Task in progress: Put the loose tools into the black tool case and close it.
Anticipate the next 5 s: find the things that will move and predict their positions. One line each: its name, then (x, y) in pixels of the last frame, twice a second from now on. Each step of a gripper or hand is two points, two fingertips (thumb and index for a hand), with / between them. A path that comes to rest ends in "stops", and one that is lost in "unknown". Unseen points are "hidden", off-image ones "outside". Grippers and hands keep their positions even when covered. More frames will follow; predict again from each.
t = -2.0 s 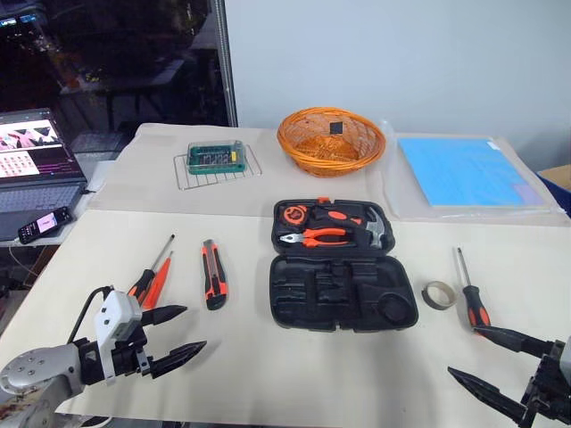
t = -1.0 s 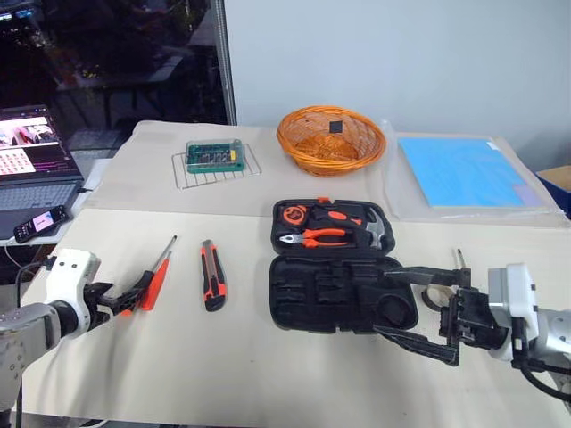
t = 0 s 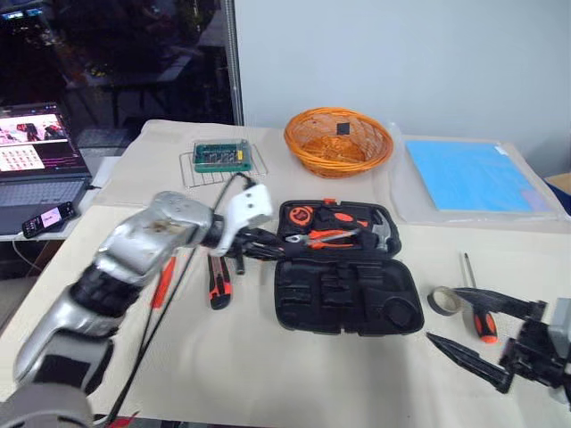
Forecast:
black and orange screwdriver: (305, 243) (321, 267) (323, 262) (326, 261) (327, 263) stops
black and orange screwdriver: (478, 300) (475, 298) (478, 299) (480, 301) (481, 301) (481, 301) (486, 304) (486, 304) (487, 306) (468, 304) (417, 291)
left gripper: (299, 244)/(297, 253) (318, 263)/(315, 269) (318, 221)/(316, 254) (326, 245)/(323, 259) (339, 252)/(340, 265) (337, 245)/(344, 270) (332, 254)/(339, 297) (329, 253)/(336, 295) (327, 253)/(333, 295) (316, 253)/(322, 295) (291, 254)/(299, 296)
right gripper: (453, 291)/(426, 333) (464, 268)/(434, 313) (452, 265)/(426, 310) (461, 269)/(427, 311) (485, 282)/(444, 310) (515, 300)/(472, 309) (506, 316)/(481, 320) (505, 316)/(485, 321) (506, 315)/(480, 318) (482, 311)/(470, 318) (431, 293)/(423, 301)
human hand on the left: outside outside outside outside (3, 241)/(8, 254) (4, 243)/(11, 255) (9, 236)/(15, 248) (12, 232)/(20, 245) (20, 225)/(32, 238) (20, 223)/(32, 237) (13, 229)/(22, 242)

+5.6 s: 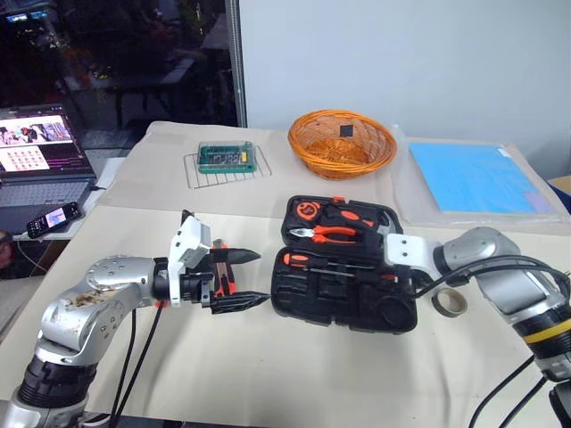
black and orange screwdriver: (355, 276) (355, 281) (354, 283) (352, 284) (352, 284) (354, 285) (360, 286) stops
slim orange tester screwdriver: (170, 280) (170, 280) (170, 280) hidden (170, 280) (176, 274) (207, 260) (288, 267) (313, 280) stops
left gripper: (261, 256)/(270, 296) (261, 255)/(272, 295) (261, 254)/(273, 293) (258, 255)/(272, 291) (196, 261)/(224, 279) (166, 269)/(191, 274) (198, 267)/(206, 272) (272, 261)/(272, 273) (300, 265)/(297, 280) (306, 259)/(302, 278) (317, 263)/(315, 268)
right gripper: (370, 271)/(368, 281) (368, 264)/(366, 273) (361, 260)/(360, 268) (354, 272)/(352, 279) (360, 269)/(354, 295) (368, 263)/(358, 306) (377, 265)/(363, 313) (422, 288)/(395, 333) (443, 298)/(413, 344) (443, 293)/(416, 342) (436, 289)/(412, 338)
human hand on the left: (4, 235)/(11, 248) (19, 229)/(26, 244) (17, 242)/(17, 255) (14, 263)/(6, 278) (18, 264)/(9, 284) (19, 254)/(12, 275) (20, 244)/(15, 265) (17, 257)/(11, 273) (13, 267)/(8, 281) (9, 274)/(7, 285) (5, 280)/(11, 290)
human hand on the right: outside outside outside outside (3, 204)/(13, 198) outside outside (35, 213)/(59, 207) outside outside outside

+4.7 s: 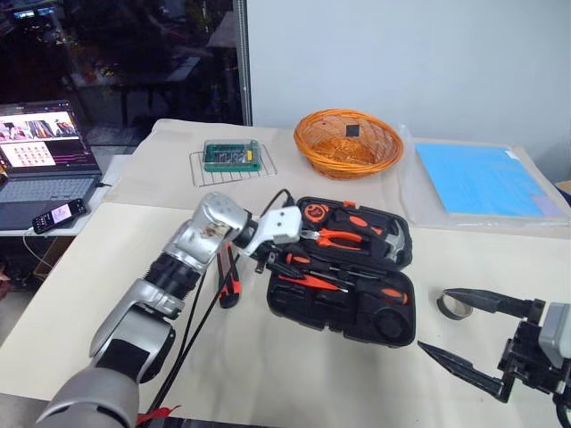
orange and black utility knife: (229, 274) (229, 274) (227, 274) (228, 274) (227, 269) (272, 274) (316, 297) (326, 309) stops
left gripper: (308, 256)/(304, 277) (317, 268)/(315, 274) (312, 255)/(310, 261) (254, 248)/(271, 254) (218, 264)/(240, 267) (264, 270)/(270, 287) (305, 283)/(301, 309) (315, 293)/(310, 319) (330, 267)/(327, 293) (319, 286)/(316, 300) (316, 285)/(314, 291)
right gripper: (443, 291)/(417, 342) (437, 290)/(412, 340) (428, 283)/(404, 334) (405, 268)/(389, 322) (395, 259)/(385, 313) (405, 268)/(393, 321) (428, 282)/(413, 335) (438, 289)/(421, 344) (436, 286)/(419, 341) (427, 281)/(412, 336) (438, 271)/(416, 314)
human hand on the left: (7, 277)/(6, 287) outside outside outside (2, 287)/(4, 296) (2, 287)/(4, 297) outside outside outside (9, 270)/(20, 279) (6, 272)/(14, 280)

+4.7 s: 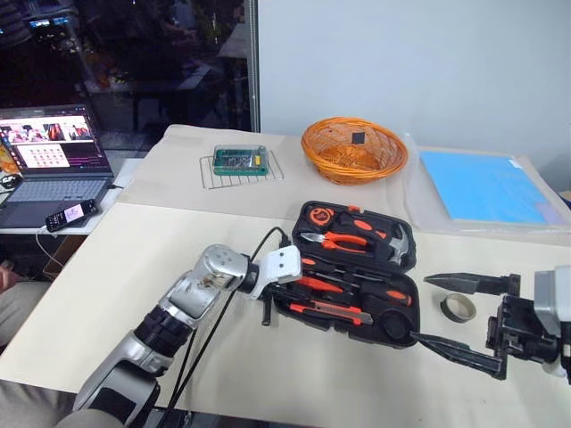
roll of black tape: (458, 308) (456, 306) (456, 306) (454, 305) (451, 301) (419, 313) (397, 324) stops
left gripper: (314, 294)/(311, 302) (317, 278)/(315, 284) (327, 244)/(343, 287) (331, 251)/(339, 292) (327, 257)/(329, 300) (317, 266)/(318, 310) (310, 269)/(311, 314) (306, 258)/(312, 300) (292, 216)/(314, 237) (281, 195)/(305, 204) (288, 199)/(306, 205)
right gripper: (424, 279)/(410, 333) (448, 265)/(420, 301) (479, 293)/(445, 314) (457, 298)/(440, 315) (450, 302)/(441, 309) (419, 317)/(409, 326) (397, 329)/(388, 340) (397, 311)/(389, 333) (413, 256)/(389, 281) (429, 234)/(401, 246) (412, 245)/(395, 246)
human hand on the left: (9, 270)/(20, 279) (4, 273)/(10, 280) (3, 283)/(6, 290) (3, 285)/(6, 292) (4, 274)/(10, 281) (3, 277)/(7, 286) (3, 279)/(6, 288) (3, 279)/(6, 288) (2, 281)/(5, 289) outside outside

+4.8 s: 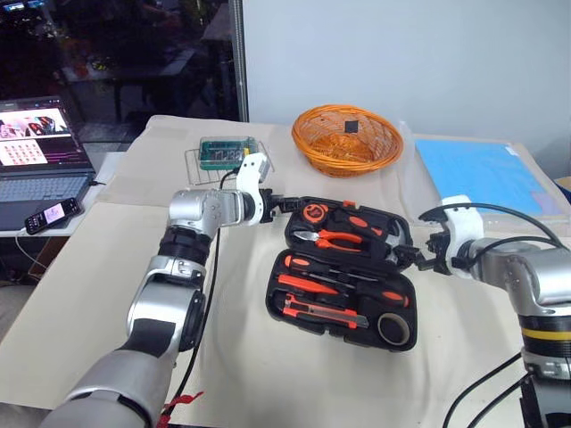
black tool case: (344, 274) (344, 260) (344, 247) (338, 231) (330, 256) (329, 271) (324, 261) (321, 255) stops
black and orange screwdriver: (328, 270) (328, 261) (328, 252) (320, 238) hidden hidden hidden hidden hidden hidden hidden
black and orange screwdriver: (360, 289) (359, 278) (357, 267) (347, 252) hidden hidden hidden hidden hidden hidden hidden
slim orange tester screwdriver: (310, 286) (311, 277) (311, 268) (303, 252) hidden hidden hidden hidden hidden hidden hidden
orange and black utility knife: (325, 313) (326, 302) (326, 292) (317, 275) hidden hidden hidden hidden hidden hidden hidden
roll of black tape: (393, 329) (392, 316) (391, 302) (379, 284) hidden hidden hidden hidden hidden hidden hidden
left gripper: (287, 200)/(308, 204) (290, 198)/(304, 205) (293, 196)/(300, 206) (279, 190)/(282, 199) (246, 227)/(253, 247) (253, 248)/(262, 281) (288, 255)/(296, 291) (301, 261)/(304, 296) (302, 260)/(299, 295) stops
right gripper: (413, 251)/(393, 251) (411, 234)/(397, 237) (408, 217)/(400, 223) (411, 211)/(406, 217) (422, 261)/(414, 271) (386, 312)/(381, 320) (364, 299)/(359, 303) (358, 285)/(344, 294) (347, 290)/(318, 297) (340, 290)/(312, 292) (333, 290)/(318, 292)

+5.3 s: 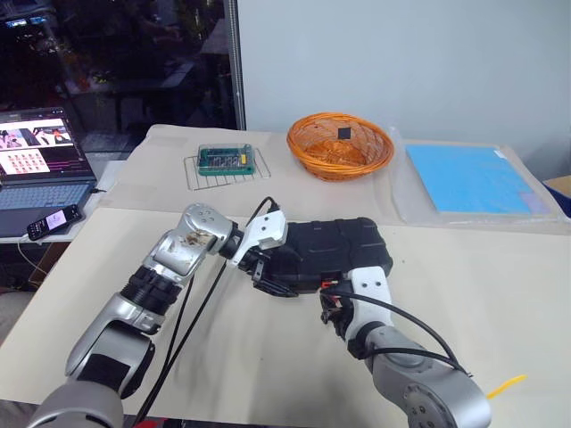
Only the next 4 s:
black tool case: (324, 256) (320, 253) (315, 249) (314, 246) (312, 245) (310, 246) (306, 248) (305, 249) (311, 248)
left gripper: (302, 260)/(298, 295) (307, 261)/(305, 296) (315, 262)/(315, 296) (313, 258)/(312, 292) (310, 255)/(310, 288) (306, 256)/(307, 289) (300, 259)/(301, 291) (291, 253)/(295, 286) (281, 242)/(291, 276)
right gripper: (328, 291)/(321, 292) (332, 283)/(318, 287) (337, 276)/(315, 282) (334, 279)/(323, 282) (325, 279)/(320, 281) (325, 272)/(320, 274) (320, 261)/(315, 264) (330, 266)/(324, 270) (355, 269)/(347, 276)

